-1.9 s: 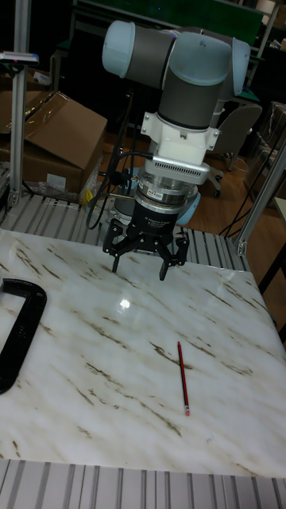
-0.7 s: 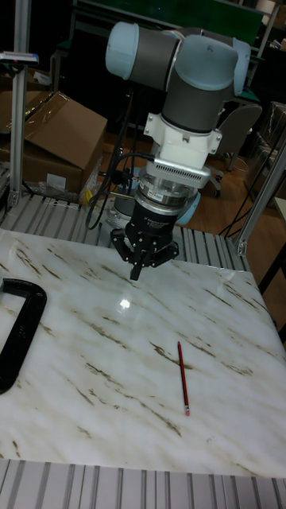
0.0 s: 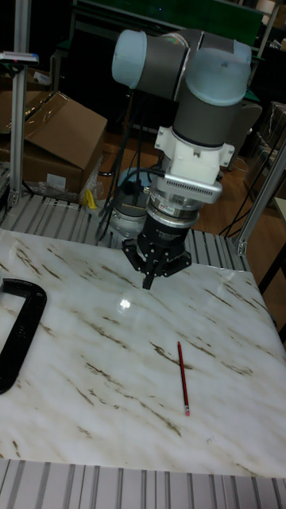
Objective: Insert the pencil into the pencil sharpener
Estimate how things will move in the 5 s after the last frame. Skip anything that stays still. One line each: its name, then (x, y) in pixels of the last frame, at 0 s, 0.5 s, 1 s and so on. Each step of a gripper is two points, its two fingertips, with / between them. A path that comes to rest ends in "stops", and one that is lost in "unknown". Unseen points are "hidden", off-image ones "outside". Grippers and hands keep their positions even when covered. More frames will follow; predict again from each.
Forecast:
black two-finger gripper: (144, 288)/(148, 289) (150, 304)/(154, 305) (156, 320)/(160, 321) (165, 339)/(169, 340) (179, 365)/(183, 366) (185, 386)/(194, 387) (180, 392)/(196, 395) (178, 388)/(192, 390) (178, 387)/(191, 388) stops

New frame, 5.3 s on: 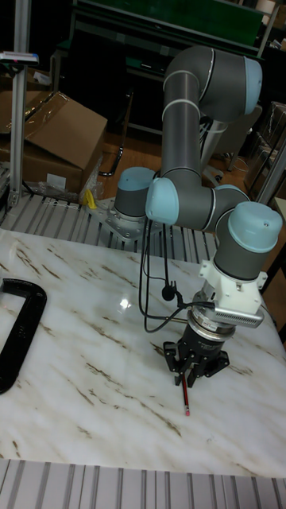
red pencil: (183, 378) (183, 378) (183, 378) (183, 379) (179, 370) (173, 353) (165, 341) (157, 334) (154, 325) (150, 310) (129, 301)
black two-finger gripper: (177, 385)/(189, 387) (178, 385)/(189, 387) (179, 386)/(189, 388) (180, 387)/(188, 389) (178, 378)/(184, 379) (172, 361)/(178, 361) (166, 350)/(171, 349) (159, 343)/(164, 340) (157, 333)/(162, 330) (155, 317)/(159, 314) (135, 308)/(138, 304)

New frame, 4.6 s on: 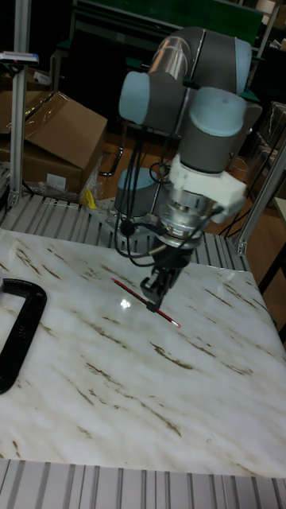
red pencil: (146, 303) (125, 300) (109, 299) (109, 297) (107, 290) (92, 288) (78, 289) (71, 291) (65, 292) (58, 290) (52, 289)
black two-finger gripper: (151, 310)/(155, 307) (131, 307)/(134, 303) (115, 305)/(118, 301) (116, 303)/(118, 299) (115, 295)/(117, 291) (101, 292)/(103, 288) (87, 292)/(89, 288) (79, 295)/(81, 291) (74, 296)/(75, 292) (66, 294)/(68, 290) (60, 293)/(63, 289)

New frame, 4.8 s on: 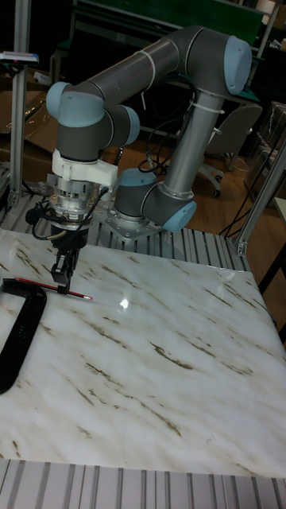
red pencil: (54, 289) (50, 289) (47, 289) (46, 290) (45, 288) (44, 287) (43, 286) (41, 285) (40, 284) (38, 284) (36, 283)
black two-finger gripper: (62, 293)/(64, 289) (59, 293)/(61, 290) (55, 293)/(58, 290) (54, 294)/(56, 290) (54, 292)/(56, 289) (53, 290)/(56, 287) (52, 289)/(54, 286) (51, 288)/(53, 285) (50, 288)/(52, 284) (47, 287)/(50, 283) (45, 286)/(47, 282)

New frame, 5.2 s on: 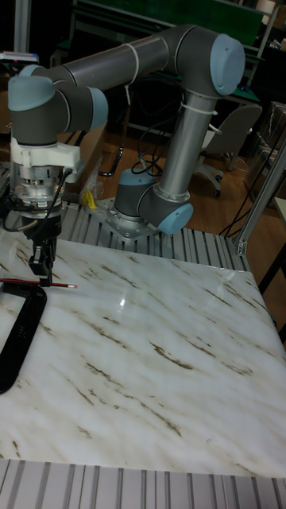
red pencil: (36, 283) (31, 283) (27, 283) (24, 283) (23, 283) stops
black two-finger gripper: (45, 286)/(47, 282) (40, 286)/(42, 282) (35, 286)/(38, 283) (33, 287)/(35, 283) (31, 287)/(34, 283) (31, 286)/(33, 283) (30, 287)/(33, 283) (30, 287)/(33, 283) (17, 283)/(24, 277) (4, 279)/(15, 270) (15, 274)/(24, 267)

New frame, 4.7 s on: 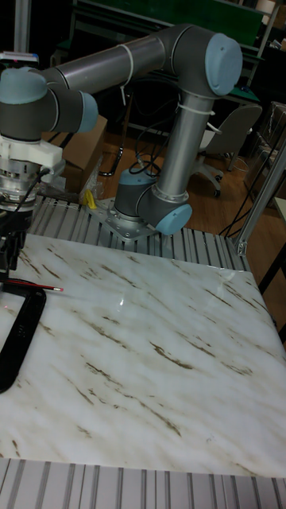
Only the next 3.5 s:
black two-finger gripper: (1, 279)/(13, 269) (23, 271)/(32, 265) (46, 264)/(51, 262) (63, 259)/(67, 260) (77, 257)/(81, 257) (91, 255)/(95, 255) (111, 257)/(115, 257) (126, 259)/(130, 260)

